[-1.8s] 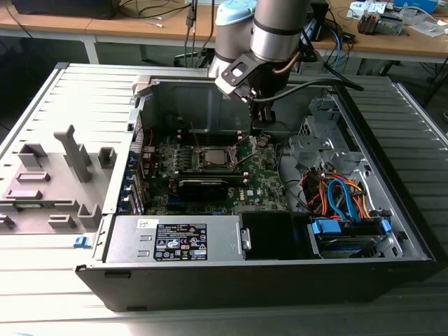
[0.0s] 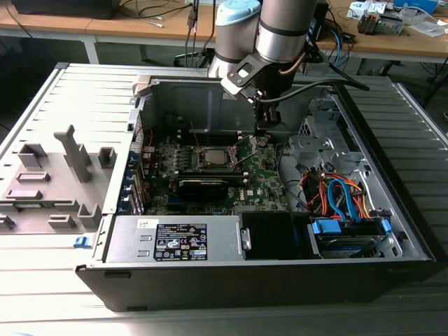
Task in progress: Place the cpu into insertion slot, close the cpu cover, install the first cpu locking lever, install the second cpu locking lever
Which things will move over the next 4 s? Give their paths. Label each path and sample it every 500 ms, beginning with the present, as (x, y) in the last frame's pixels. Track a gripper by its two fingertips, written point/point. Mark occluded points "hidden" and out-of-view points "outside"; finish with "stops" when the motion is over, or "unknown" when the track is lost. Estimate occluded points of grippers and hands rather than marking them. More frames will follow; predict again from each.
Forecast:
gripper: (259, 135)/(259, 135) (261, 136)/(261, 136) (263, 138)/(263, 138) (265, 142)/(265, 141) (265, 144)/(265, 144) (262, 145)/(262, 144) (261, 145)/(261, 145) stops

